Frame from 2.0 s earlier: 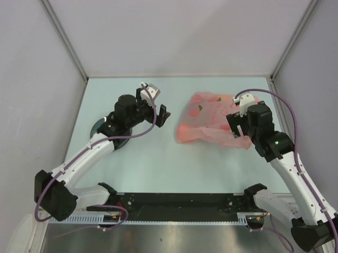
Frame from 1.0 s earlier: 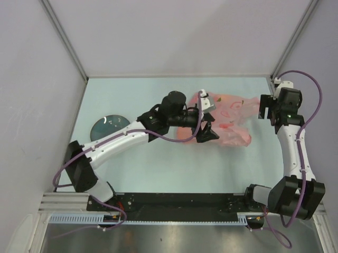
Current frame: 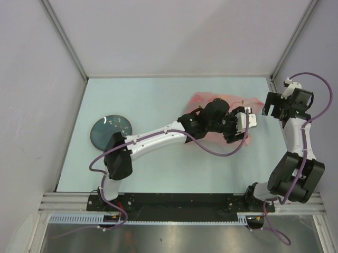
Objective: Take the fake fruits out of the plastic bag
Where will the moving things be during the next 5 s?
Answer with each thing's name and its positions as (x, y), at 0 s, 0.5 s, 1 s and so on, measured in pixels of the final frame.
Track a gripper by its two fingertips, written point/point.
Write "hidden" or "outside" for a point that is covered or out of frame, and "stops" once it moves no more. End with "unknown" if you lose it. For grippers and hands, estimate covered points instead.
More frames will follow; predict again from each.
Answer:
pink plastic bag: (215, 119) (213, 118) (202, 115) (202, 100) (207, 91) (197, 117) (194, 119) stops
dark blue plate: (111, 133) (111, 133) (111, 133) (111, 133) (111, 133) (111, 133) (111, 133) (111, 133) (114, 132) (132, 138) (140, 159)
bright red apple: hidden hidden (208, 111) (207, 102) (208, 91) (187, 136) (183, 140) stops
yellow fruit: hidden hidden (219, 104) (214, 95) (218, 87) (217, 119) (218, 121) hidden hidden hidden hidden
robot's left gripper: (244, 122)/(246, 137) (225, 131)/(225, 131) (188, 118)/(188, 118) (184, 42)/(184, 42) (180, 94)/(180, 97) (148, 103)/(160, 116) (91, 117)/(108, 116) (84, 134)/(100, 130) (97, 131)/(101, 130) (116, 135)/(116, 135) (129, 147)/(130, 147)
robot's right gripper: (264, 109)/(282, 112) (248, 111)/(264, 111) (235, 105)/(236, 105) (240, 45)/(240, 45) (229, 95)/(229, 95) (219, 117)/(232, 115) (219, 116)/(233, 111) (209, 126)/(222, 118) (203, 133)/(214, 124) (193, 147)/(201, 136) (185, 147)/(195, 136)

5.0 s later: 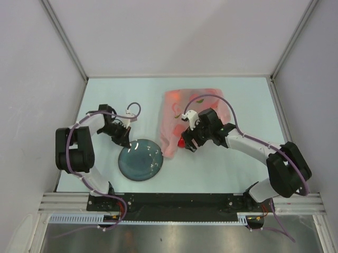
dark blue plate: (140, 160) (147, 169) (153, 173) stops
bright red apple: (183, 140) (184, 139) (186, 138) (182, 142) (155, 152) (146, 163) stops
robot's left gripper: (129, 147)/(130, 147) (140, 153)/(140, 153) (146, 155)/(148, 157) (140, 143)/(148, 151) (123, 120)/(137, 125) (104, 116)/(121, 119) (105, 119)/(122, 122) (106, 116)/(123, 119) (136, 120)/(149, 130) (168, 141)/(175, 153) (166, 141)/(175, 149)
robot's right gripper: (185, 147)/(195, 136) (180, 142)/(190, 132) (180, 140)/(188, 131) (184, 147)/(189, 134) (155, 157)/(156, 142) (145, 169)/(143, 155) (147, 172)/(144, 158) (145, 165)/(143, 146) (183, 121)/(191, 106) (204, 123)/(214, 115) (203, 125)/(211, 117)

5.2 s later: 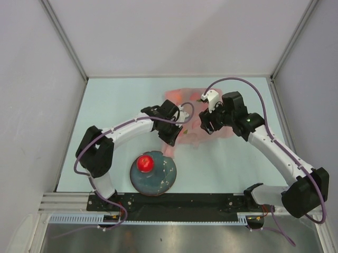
pink plastic bag: (196, 118) (200, 113) (203, 112) (204, 112) (204, 112) (203, 111) (202, 110) (202, 117) (198, 122) (193, 120) (193, 120)
yellow fruit: hidden hidden hidden hidden hidden hidden (223, 112) (202, 128) (177, 157) (164, 166) (159, 161)
green starfruit: hidden (184, 114) (194, 111) (195, 111) (195, 112) (196, 113) (196, 114) hidden hidden hidden hidden
robot's left gripper: (172, 144)/(173, 145) (177, 116)/(177, 116) (185, 106)/(185, 106) (187, 104)/(187, 104) (187, 105)/(187, 105) (186, 107)/(186, 107) (186, 108)/(186, 108) (188, 101)/(189, 102) (158, 82)/(168, 90) (130, 93)/(142, 103) (125, 103)/(138, 111)
robot's right gripper: (201, 126)/(210, 118) (205, 128)/(210, 123) (196, 113)/(202, 107) (206, 115)/(208, 114) (211, 116)/(222, 109) (216, 110)/(226, 104) (222, 111)/(230, 106) (195, 128)/(201, 118) (180, 158)/(181, 146) (165, 170)/(166, 159) (156, 164)/(157, 153)

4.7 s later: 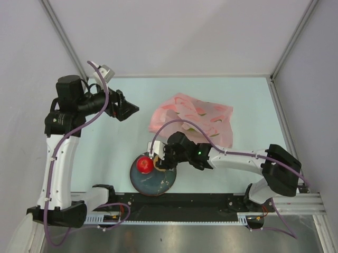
pink plastic bag: (193, 120) (193, 121) (193, 121) (194, 127) (195, 127) (197, 126) (198, 122) (200, 120) (199, 121) (199, 123) (197, 124)
green starfruit: hidden hidden hidden hidden hidden (189, 125) (189, 125) (188, 125) (186, 121) (189, 126) (183, 133)
robot's left gripper: (125, 98)/(139, 107) (126, 105)/(139, 113) (129, 108)/(141, 117) (149, 134)/(157, 147) (157, 125)/(160, 128) (164, 117)/(164, 117) (165, 121)/(165, 121) (168, 121)/(168, 121) (169, 118)/(169, 118) (166, 106)/(172, 113) (129, 102)/(143, 116)
robot's right gripper: (159, 166)/(160, 155) (155, 164)/(156, 153) (160, 165)/(162, 145) (199, 134)/(204, 126) (190, 137)/(192, 132) (183, 133)/(183, 129) (195, 127)/(199, 117) (191, 135)/(195, 121) (190, 125)/(192, 119) (196, 131)/(198, 123) (192, 140)/(194, 131)

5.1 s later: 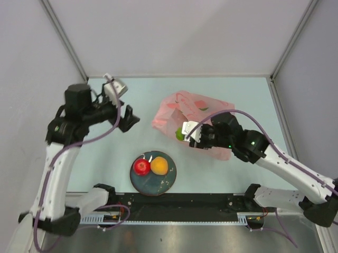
pink plastic bag: (196, 124) (196, 123) (196, 123) (196, 123) (196, 123) (196, 124) (196, 125) (196, 125) (199, 119) (201, 117) (202, 117)
green starfruit: (182, 134) hidden hidden hidden (154, 178) stops
robot's left gripper: (125, 104)/(140, 118) (109, 128)/(126, 140) (111, 131)/(128, 143) (116, 134)/(132, 146) (121, 136)/(135, 148) (125, 121)/(138, 130) (153, 109)/(165, 119) (161, 123)/(162, 123) (172, 117)/(172, 117) (178, 116)/(178, 116) (180, 115)/(180, 115)
robot's right gripper: (190, 140)/(192, 132) (170, 187)/(167, 178) (172, 189)/(170, 181) (172, 181)/(170, 171) (179, 183)/(175, 167) (186, 161)/(186, 144) (195, 114)/(203, 106) (184, 133)/(186, 128) (214, 115)/(219, 111) (212, 130)/(223, 119) (213, 128)/(222, 118)

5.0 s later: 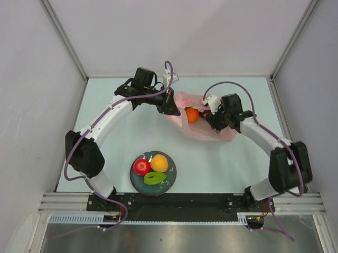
yellow fruit: (159, 163) (159, 163) (159, 163) (159, 162) (155, 157) stops
orange tangerine: (192, 115) hidden hidden hidden hidden hidden (190, 120) (192, 118) (193, 117) (192, 116) (196, 110)
robot's left gripper: (181, 114)/(181, 114) (180, 101)/(185, 107) (135, 97)/(148, 107) (133, 108)/(146, 118) (137, 107)/(148, 115) (139, 106)/(150, 114) (164, 124)/(170, 134) (176, 128)/(176, 128) (180, 123)/(180, 123) (182, 121)/(182, 121) (182, 114)/(182, 114)
robot's right gripper: (213, 126)/(221, 117) (196, 139)/(202, 125) (175, 172)/(174, 157) (170, 180)/(167, 167) (167, 177)/(164, 162) (174, 170)/(172, 150) (197, 138)/(201, 132) (197, 126)/(200, 123) (188, 117)/(201, 110) (184, 117)/(195, 111) (189, 108)/(200, 102)

